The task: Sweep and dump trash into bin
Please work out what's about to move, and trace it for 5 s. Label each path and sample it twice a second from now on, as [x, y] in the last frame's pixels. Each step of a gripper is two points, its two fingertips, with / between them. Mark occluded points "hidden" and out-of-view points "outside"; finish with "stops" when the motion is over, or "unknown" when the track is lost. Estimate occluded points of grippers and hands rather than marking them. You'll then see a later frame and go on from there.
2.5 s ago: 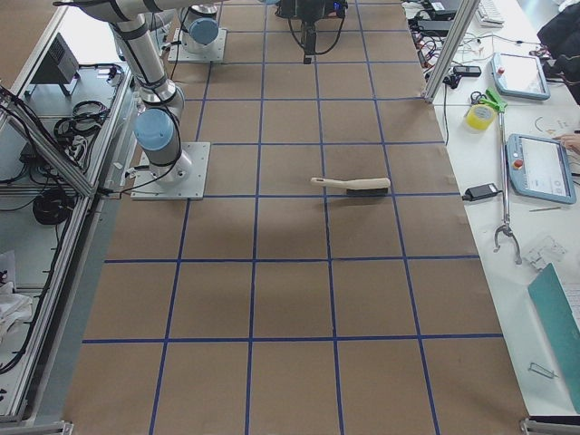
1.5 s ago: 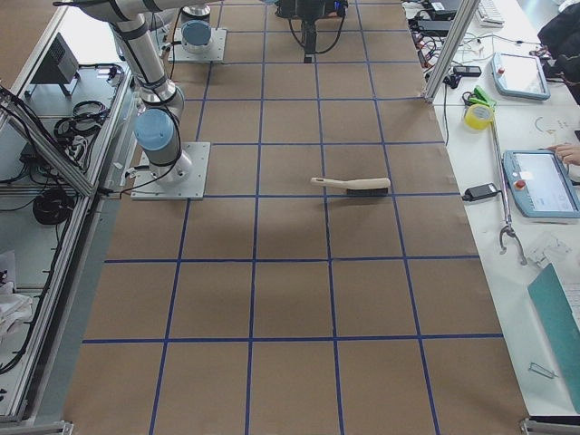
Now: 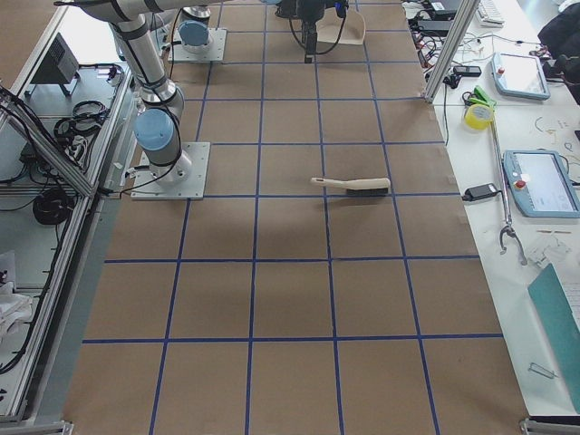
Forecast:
beige dustpan: [341, 25] [344, 35] [347, 43] [349, 45] [349, 46] stops
robot's left gripper: [341, 4]/[348, 4] [344, 15]/[350, 15] [344, 24]/[351, 24] stops

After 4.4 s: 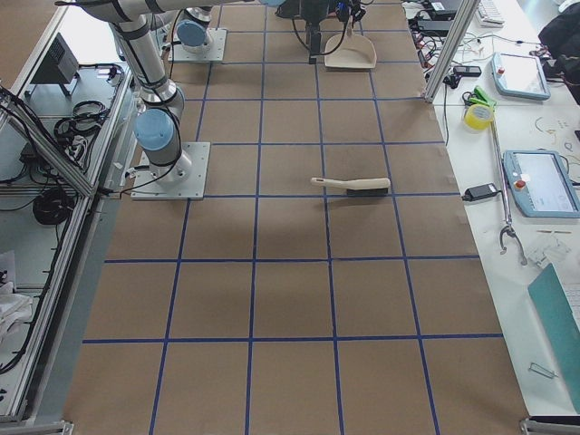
robot's left gripper: [346, 29]/[352, 29] [346, 29]/[352, 28] [346, 26]/[352, 26] [343, 20]/[358, 19] [344, 9]/[360, 9] outside outside outside outside outside outside

